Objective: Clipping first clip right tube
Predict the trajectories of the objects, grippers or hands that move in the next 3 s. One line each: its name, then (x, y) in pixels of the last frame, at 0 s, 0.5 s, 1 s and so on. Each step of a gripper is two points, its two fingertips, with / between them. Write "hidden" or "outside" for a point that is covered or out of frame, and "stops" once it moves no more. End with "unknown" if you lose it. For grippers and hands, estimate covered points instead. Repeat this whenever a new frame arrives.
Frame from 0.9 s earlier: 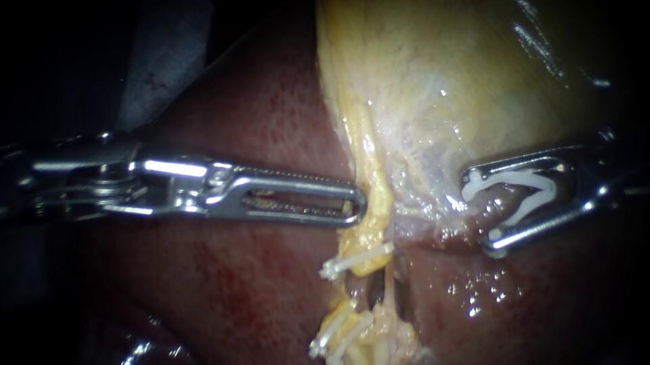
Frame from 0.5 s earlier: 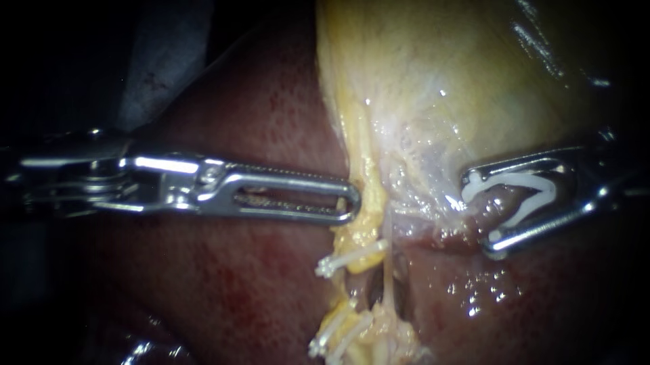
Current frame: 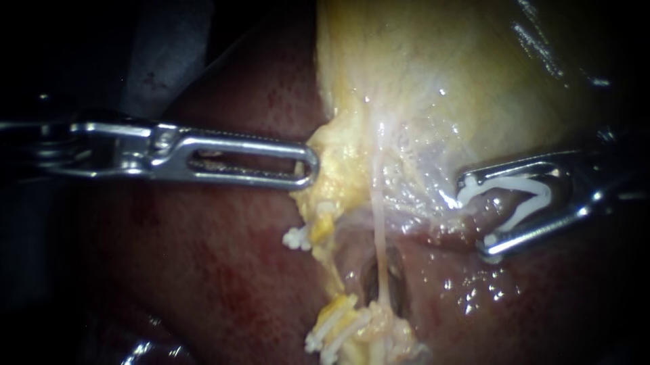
white surgical clip: (506, 211) (487, 225) (444, 259) (421, 280) (411, 279) (394, 280) (392, 282)
right gripper: (460, 180)/(480, 250) (443, 196)/(461, 267) (404, 231)/(412, 297) (385, 255)/(390, 316) (378, 251)/(384, 312) (359, 254)/(366, 315) (356, 259)/(363, 317)

